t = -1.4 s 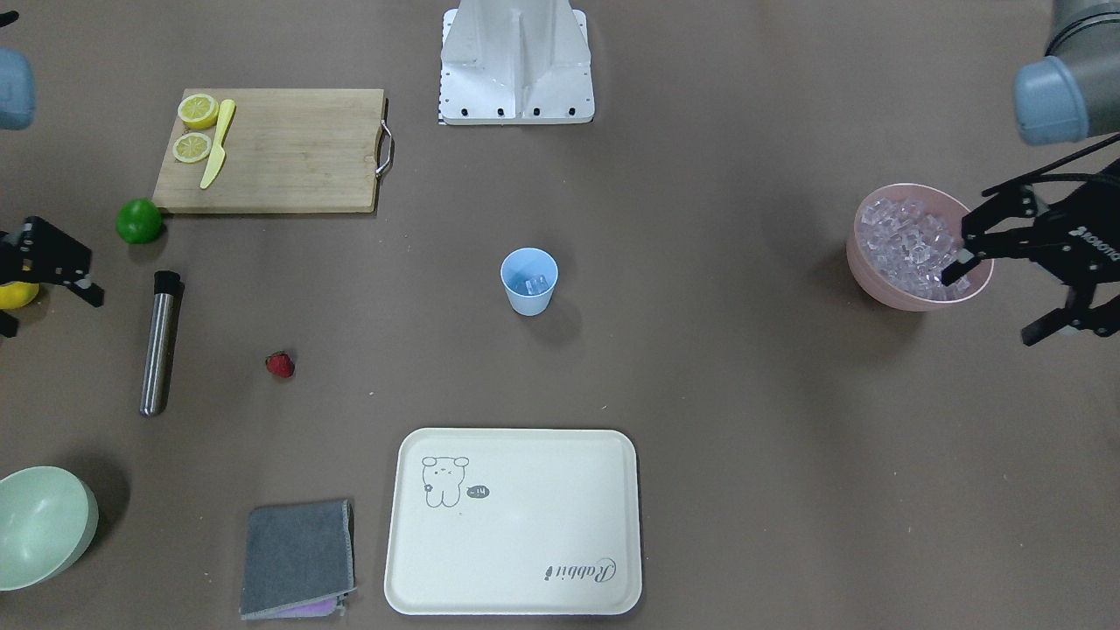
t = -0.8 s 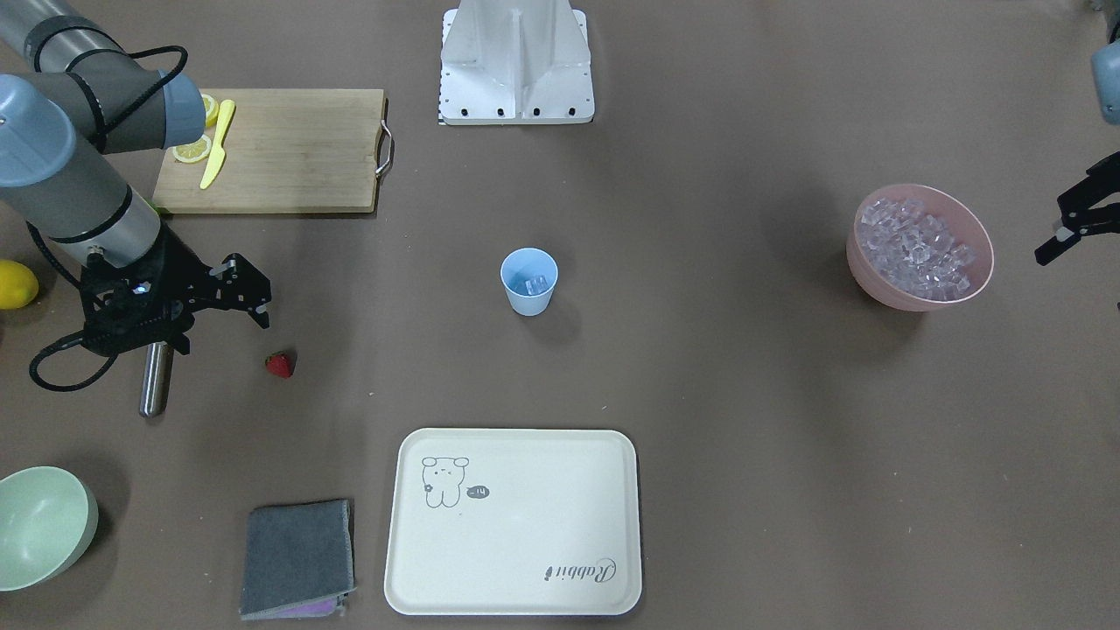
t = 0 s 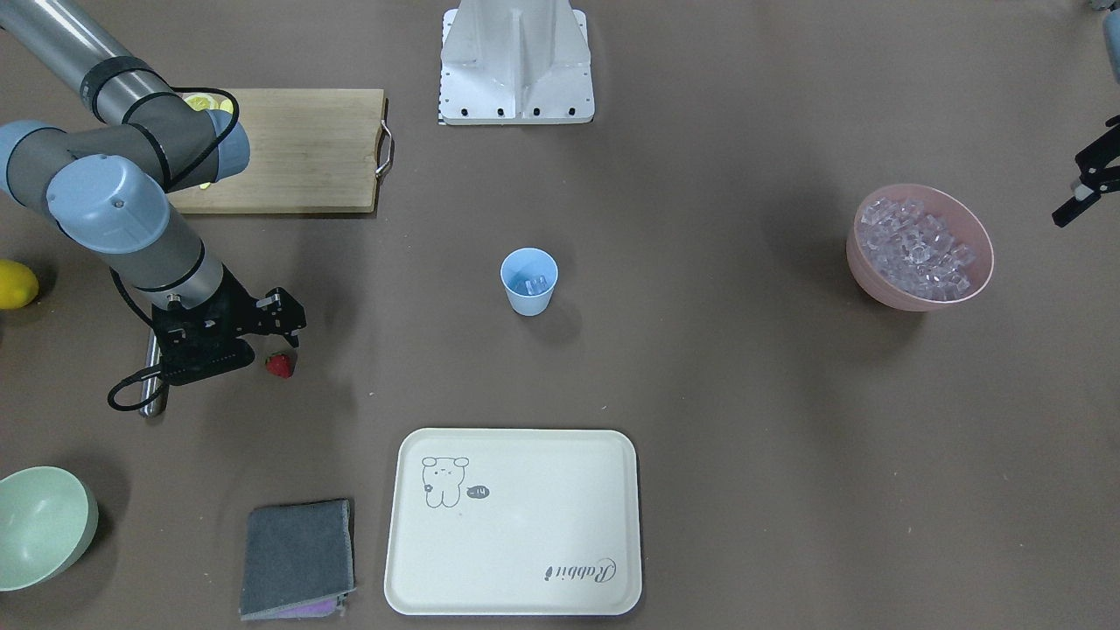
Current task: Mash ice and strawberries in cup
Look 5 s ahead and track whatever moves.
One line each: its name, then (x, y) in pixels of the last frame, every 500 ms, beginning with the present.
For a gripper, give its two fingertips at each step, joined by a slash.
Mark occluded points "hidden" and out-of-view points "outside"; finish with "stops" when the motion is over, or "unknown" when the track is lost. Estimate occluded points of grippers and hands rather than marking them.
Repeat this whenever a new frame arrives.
red strawberry: (280, 364) hidden hidden hidden hidden hidden (318, 340) (386, 317) (455, 295) (485, 281) (511, 267)
robot's left gripper: outside/(1061, 226) outside/(1058, 209) outside/(1057, 201) outside/(1058, 200) outside/(1059, 203) outside/(1051, 204) (1088, 257)/(1016, 209) (1076, 266)/(1006, 218) (1075, 270)/(1006, 222) (1079, 267)/(1010, 220) (1081, 263)/(1014, 218)
robot's right gripper: (296, 343)/(229, 363) (309, 352)/(244, 375) (311, 358)/(247, 381) (314, 361)/(260, 382) (292, 368)/(270, 376) (281, 368)/(256, 378) (339, 345)/(314, 356) (420, 316)/(397, 330) (486, 291)/(465, 305) (525, 264)/(506, 278) (544, 254)/(527, 268)

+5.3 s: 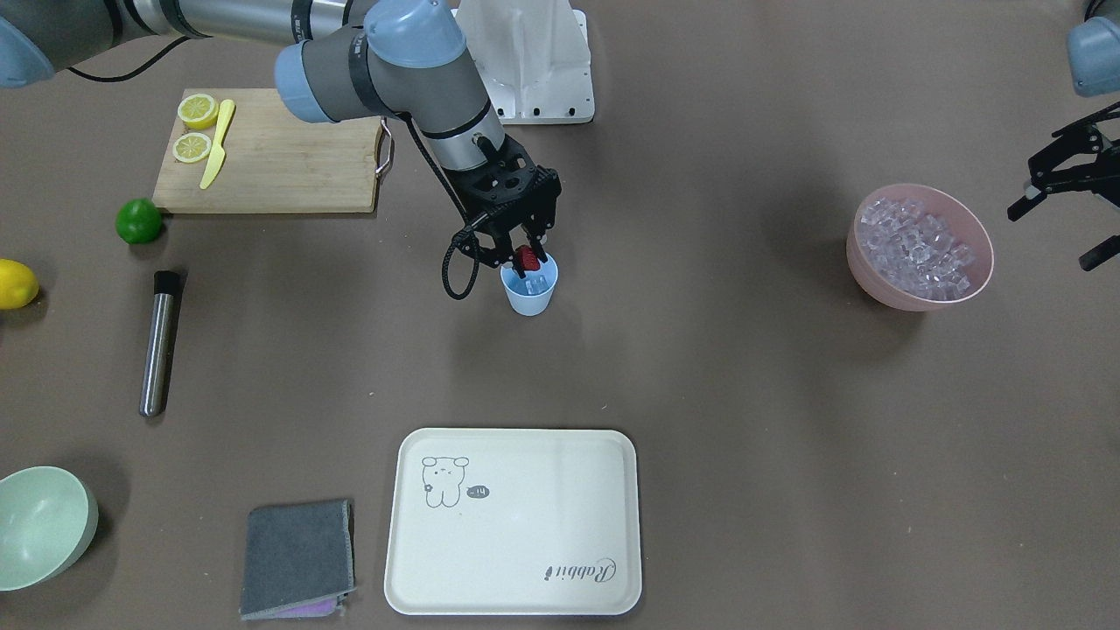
red strawberry: (527, 259) (523, 276) (520, 287) stops
robot's left gripper: (1081, 264)/(1014, 219) (1081, 263)/(1014, 218) (1081, 265)/(1014, 220) (1081, 267)/(1014, 221) (1082, 290)/(1011, 239) (1068, 311)/(994, 256) (1074, 319)/(995, 263) (1082, 322)/(1000, 267) stops
robot's right gripper: (544, 258)/(526, 272) (542, 261)/(522, 275) (551, 248)/(506, 281) (507, 272)/(448, 311) (370, 327)/(300, 360) (238, 368)/(160, 385) (194, 378)/(114, 390) (172, 386)/(95, 398) (166, 402)/(93, 415) (173, 405)/(101, 412) (181, 402)/(126, 406)

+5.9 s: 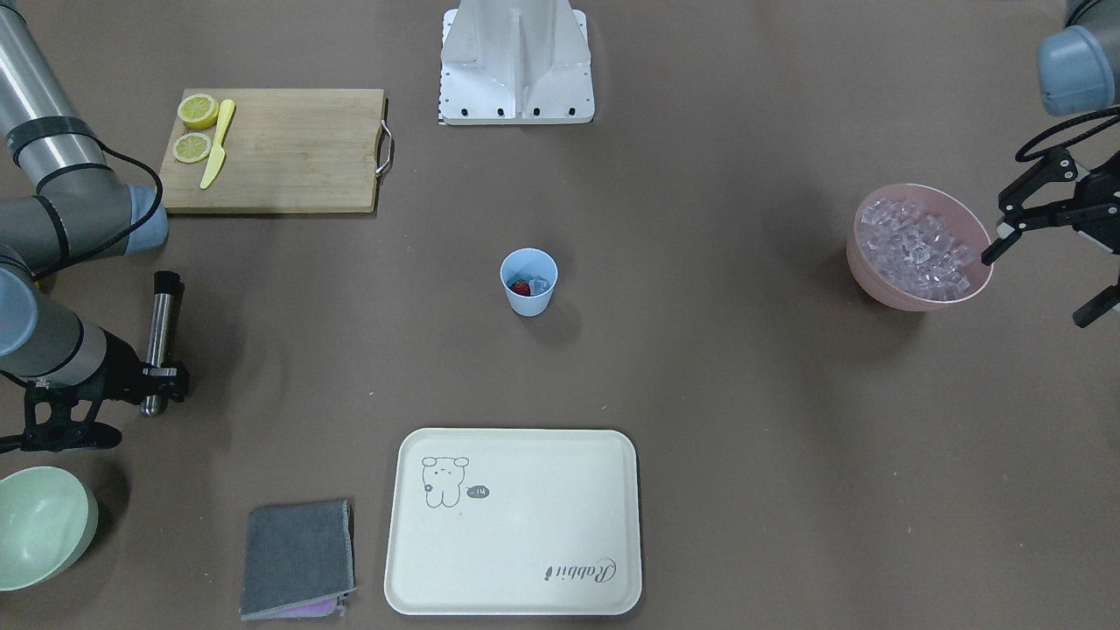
steel muddler with black tip: (159, 343) (167, 343) (174, 341) (181, 336) (217, 329) (303, 319) (390, 309) (444, 295) (474, 277) (502, 260) (506, 241)
robot's left gripper: (1075, 320)/(989, 264) (1074, 321)/(989, 265) (1076, 323)/(991, 270) (1078, 329)/(1000, 282) (1096, 334)/(1023, 298) outside/(1068, 308) outside/(1074, 306) outside/(1067, 301) stops
robot's right gripper: (185, 396)/(143, 400) (183, 396)/(163, 399) (176, 400)/(152, 404) (173, 386)/(145, 393) (230, 376)/(200, 386) (342, 353)/(314, 364) (418, 312)/(390, 326) (485, 256)/(459, 270) (508, 235)/(483, 248) (507, 237)/(483, 247) (512, 215)/(488, 224)

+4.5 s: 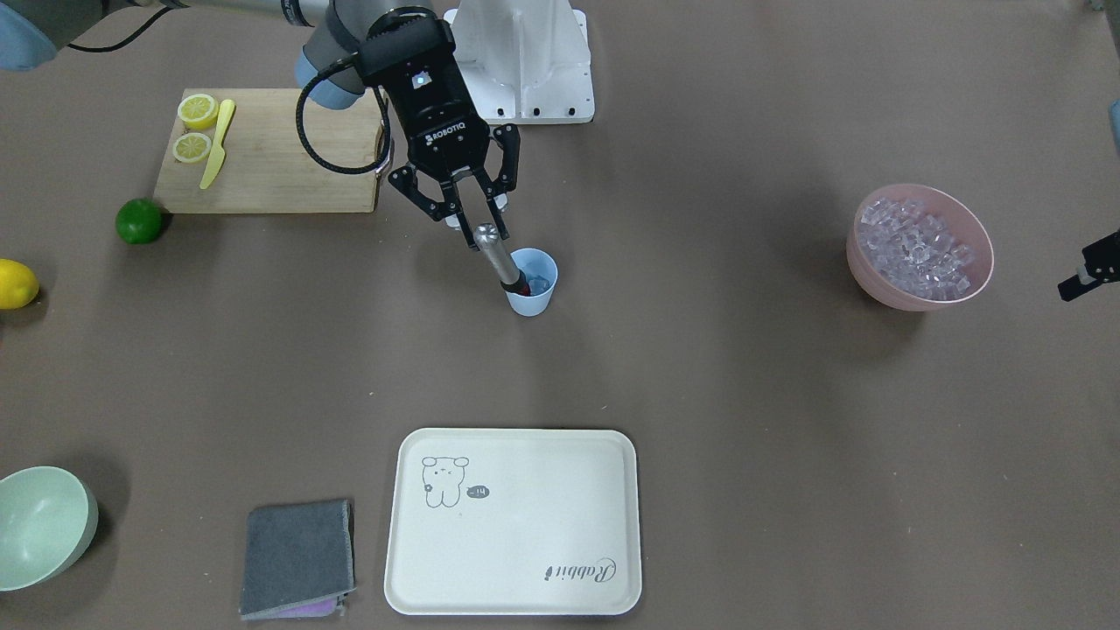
steel muddler with black tip: (502, 261) (505, 242) (515, 231) (521, 234) (524, 240) (527, 248) (527, 256) (531, 248) (534, 240) (535, 241) (533, 249)
robot's right gripper: (507, 238)/(483, 248) (512, 216)/(487, 226) (527, 202)/(503, 210) (531, 209)/(508, 217) (539, 211)/(516, 219) (543, 224)/(520, 232) (543, 234)/(521, 242) (551, 232)/(529, 239) (553, 219)/(530, 228) (550, 215)/(527, 224) (550, 231)/(527, 239)

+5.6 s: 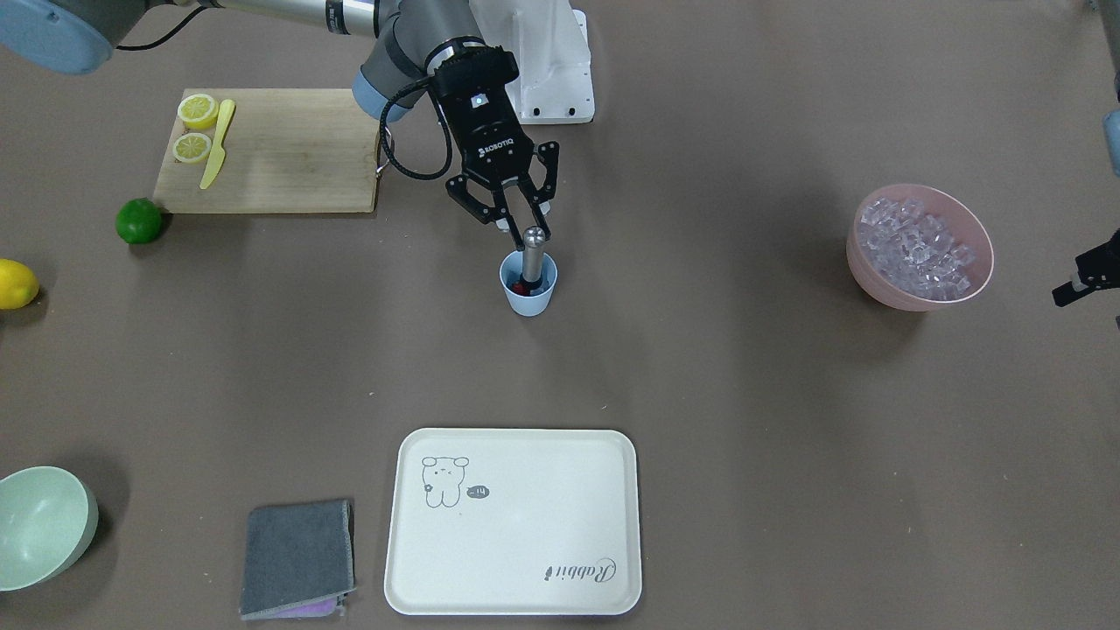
steel muddler with black tip: (532, 259) (508, 264) (484, 269) (445, 284) (343, 336) (241, 388) (193, 365) (146, 338) (140, 333) (149, 337) (159, 341)
robot's left gripper: (1118, 325)/(1060, 300) (1118, 327)/(1059, 301) (1118, 328)/(1059, 300) outside/(1058, 302) outside/(1055, 298) outside/(1053, 289) outside/(1056, 282) outside/(1060, 278) outside/(1062, 269) stops
robot's right gripper: (549, 239)/(528, 248) (547, 213)/(525, 224) (523, 219)/(500, 234) (445, 271)/(420, 288) (279, 387)/(255, 400) (142, 446)/(122, 452) (111, 424)/(93, 429) (105, 384)/(88, 389) (148, 375)/(132, 379) (152, 380)/(135, 384) (153, 383)/(133, 388)

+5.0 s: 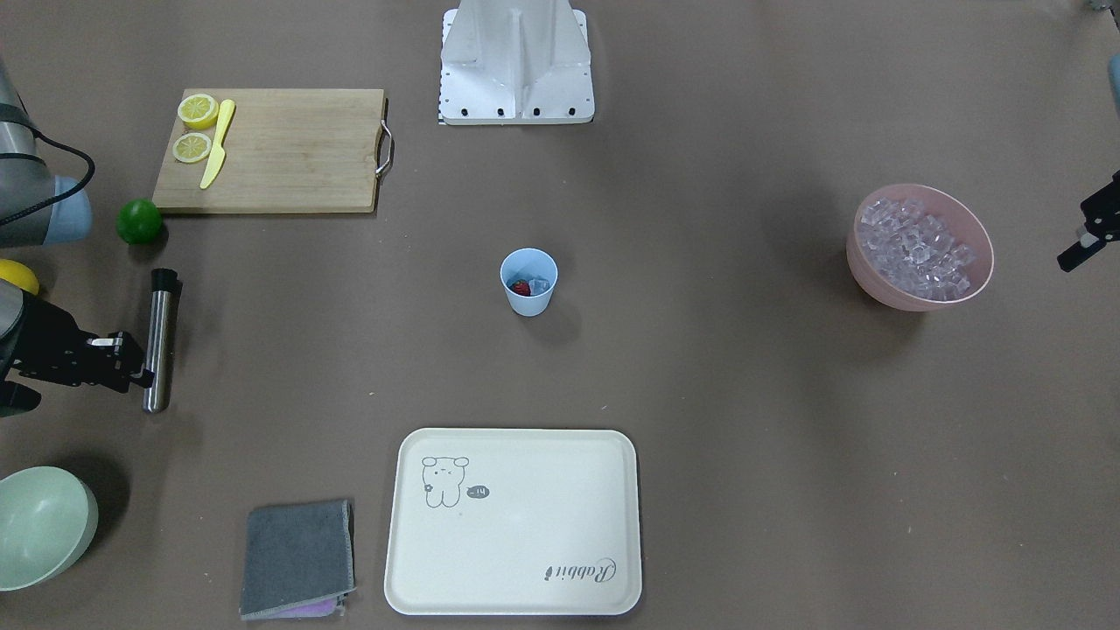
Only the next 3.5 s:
robot's left gripper: outside/(1066, 268) outside/(1070, 271) outside/(1080, 271) outside outside outside outside outside
robot's right gripper: (153, 384)/(133, 388) (151, 381)/(110, 390) (76, 381)/(18, 394) outside outside outside outside outside

